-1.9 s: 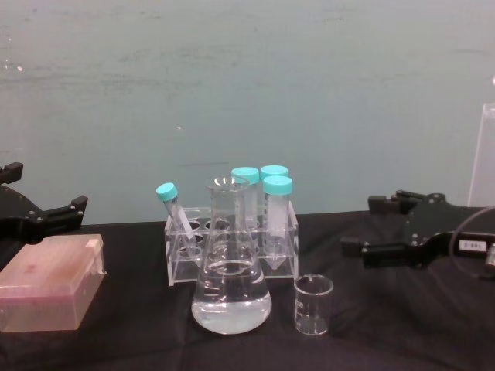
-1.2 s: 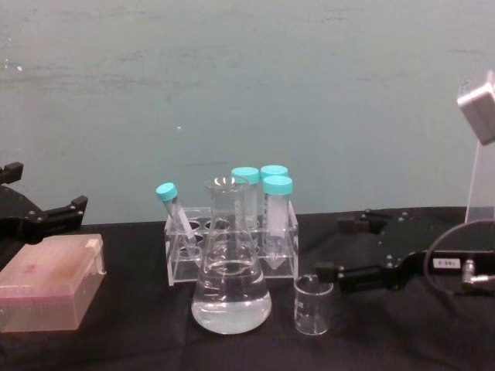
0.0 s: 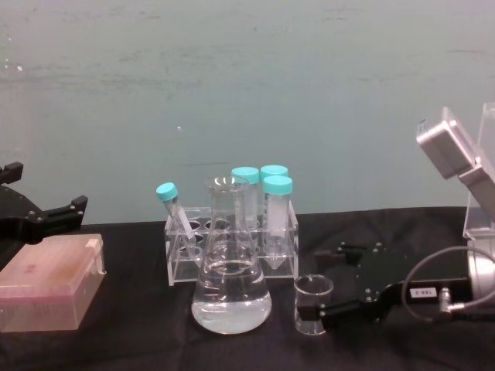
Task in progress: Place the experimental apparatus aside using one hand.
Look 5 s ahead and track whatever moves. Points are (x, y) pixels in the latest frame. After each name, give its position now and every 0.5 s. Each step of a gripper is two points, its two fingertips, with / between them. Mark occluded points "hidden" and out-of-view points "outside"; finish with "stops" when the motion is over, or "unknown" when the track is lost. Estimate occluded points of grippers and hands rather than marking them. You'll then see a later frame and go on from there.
small glass beaker: (313, 305) (313, 305) (313, 305) (313, 305) (313, 304) (314, 301) (319, 290) (336, 248) (356, 218) (370, 204) (379, 200)
robot's right gripper: (300, 307)/(318, 258) (297, 309)/(314, 260) (293, 312)/(310, 263) (293, 312)/(311, 263) (294, 307)/(309, 266) (297, 299)/(306, 273) (300, 292)/(310, 267) (317, 245)/(332, 223) (341, 208)/(361, 191) (353, 195)/(376, 182) (359, 189)/(383, 177)

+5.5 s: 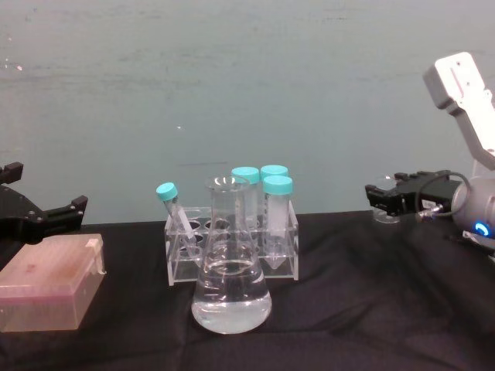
small glass beaker: (387, 199) (405, 201) (421, 205) (429, 211) (434, 214) (438, 215) (438, 215) (438, 215) (436, 230) stops
robot's right gripper: (372, 190)/(398, 179) (389, 191)/(416, 180) (402, 194)/(429, 184) (411, 201)/(438, 191) (417, 203)/(445, 193) (419, 205)/(446, 195) (419, 205)/(446, 195) (419, 205)/(446, 195) (409, 209)/(457, 191) (408, 210)/(459, 190) (403, 194)/(454, 171)

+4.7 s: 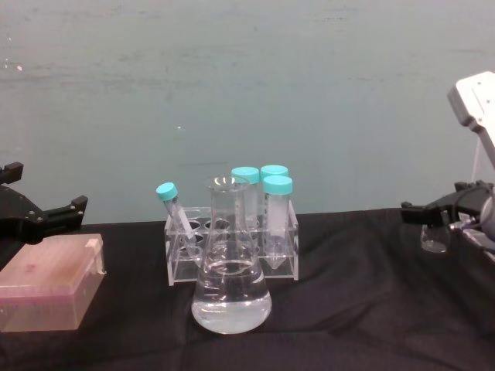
robot's right gripper: (408, 208)/(458, 188) (393, 181)/(444, 156) (363, 170)/(410, 138) (322, 188)/(359, 149) (287, 209)/(319, 168) (264, 212)/(294, 167) (252, 217)/(281, 171) (239, 214)/(268, 171) (230, 217)/(259, 177) (218, 212)/(245, 174) (209, 211)/(235, 174)

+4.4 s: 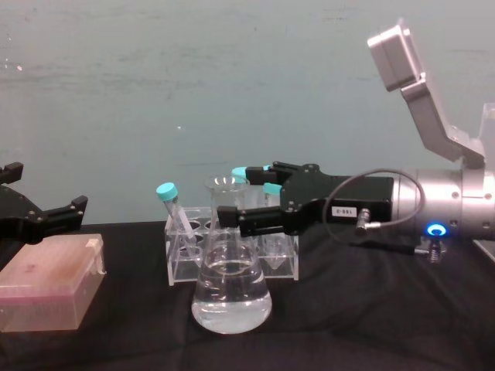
conical flask with clear liquid: (230, 263) (230, 263) (230, 263) (230, 263) (230, 263) (230, 262) (230, 262) (230, 261) (234, 251) (244, 232) (260, 227)
robot's right gripper: (220, 213)/(247, 174) (209, 211)/(236, 174) (205, 216)/(232, 180) (205, 223)/(231, 187) (204, 226)/(230, 190) (205, 223)/(228, 191) (211, 215)/(223, 198) (211, 215)/(223, 199) (215, 203)/(228, 187) (227, 183)/(241, 168) (242, 179)/(257, 164)

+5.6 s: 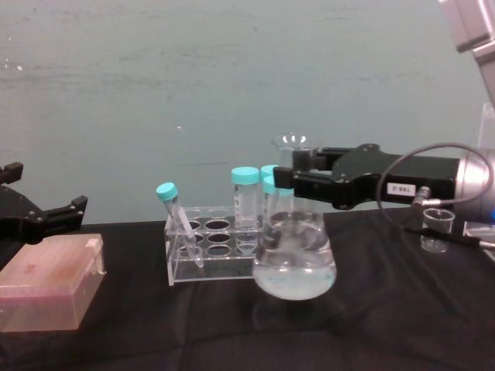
conical flask with clear liquid: (295, 224) (325, 215) (355, 206) (386, 206) (416, 206) (444, 210) (456, 215) (462, 220) (459, 223) (455, 230) (456, 237)
robot's right gripper: (278, 174)/(294, 160) (307, 163)/(325, 151) (342, 156)/(362, 145) (372, 150)/(393, 140) (403, 155)/(425, 146) (435, 160)/(458, 152) (447, 166)/(470, 158) (449, 170)/(472, 163) (445, 174)/(469, 166) (442, 182)/(464, 174) (443, 188)/(466, 180)

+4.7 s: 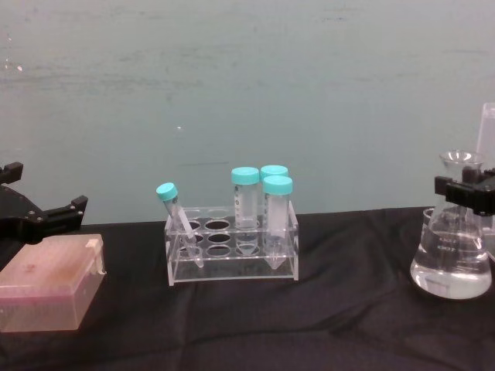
conical flask with clear liquid: (455, 232) (456, 240) stops
robot's right gripper: (442, 183)/(464, 175) (443, 191)/(466, 183) (443, 194)/(466, 186) (443, 195)/(466, 187) (439, 197)/(469, 186) (430, 200)/(480, 183) (432, 192)/(483, 172) (443, 163)/outside (444, 137)/outside (443, 155)/(493, 125) (477, 190)/outside

